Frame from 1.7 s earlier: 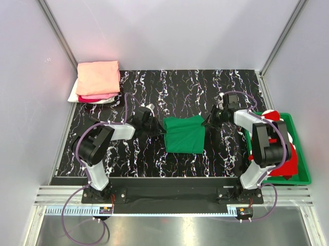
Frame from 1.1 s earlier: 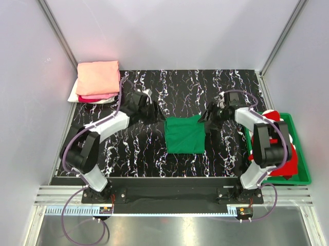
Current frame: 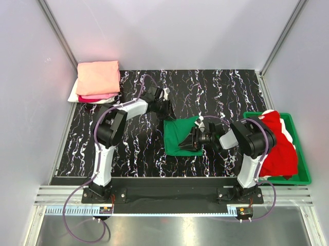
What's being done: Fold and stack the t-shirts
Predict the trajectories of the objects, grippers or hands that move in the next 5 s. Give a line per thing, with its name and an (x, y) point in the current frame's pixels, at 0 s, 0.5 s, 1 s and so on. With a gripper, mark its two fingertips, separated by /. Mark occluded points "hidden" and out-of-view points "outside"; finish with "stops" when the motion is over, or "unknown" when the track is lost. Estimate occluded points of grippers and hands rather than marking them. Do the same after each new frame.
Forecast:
green t-shirt: (183, 136) (183, 136) (183, 136) (183, 136) (176, 129) (157, 110) (135, 90) (126, 73) (109, 68) (106, 73) (101, 76)
robot's left gripper: (171, 120)/(175, 119) (162, 109)/(173, 107) (155, 125)/(165, 122) (162, 126)/(170, 124) (167, 119)/(167, 119) (151, 99)/(151, 99) (130, 75)/(130, 75) (116, 56)/(116, 56) (100, 52)/(100, 52) (91, 58)/(91, 58) (72, 72)/(84, 65)
robot's right gripper: (179, 146)/(181, 149) (177, 125)/(184, 130) (185, 131)/(195, 134) (187, 139)/(198, 143) (190, 140)/(201, 143) (192, 141)/(202, 143) (191, 144)/(202, 147) (190, 146)/(201, 150) (189, 147)/(200, 152) (188, 148)/(199, 153) (186, 146)/(196, 151)

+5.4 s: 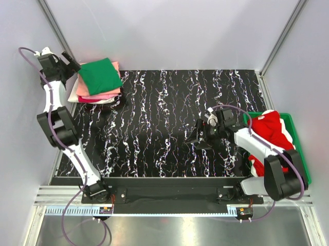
robot's left gripper: (67, 75)/(79, 65) (85, 101)/(94, 91) (89, 98)/(96, 91) (92, 90)/(94, 87) (93, 88)/(93, 88) (77, 81)/(77, 81) (77, 86)/(77, 86) (75, 85)/(75, 85) (72, 92)/(80, 82) (79, 96)/(90, 84) (110, 127)/(123, 122)
robot's right gripper: (186, 142)/(196, 147) (187, 144)/(197, 149) (187, 144)/(197, 149) (187, 145)/(197, 150) (188, 146)/(197, 151) (188, 147)/(198, 152) (188, 148)/(198, 152) (189, 148)/(199, 152) (189, 148)/(199, 152) (189, 145)/(199, 149) (195, 139)/(207, 142)

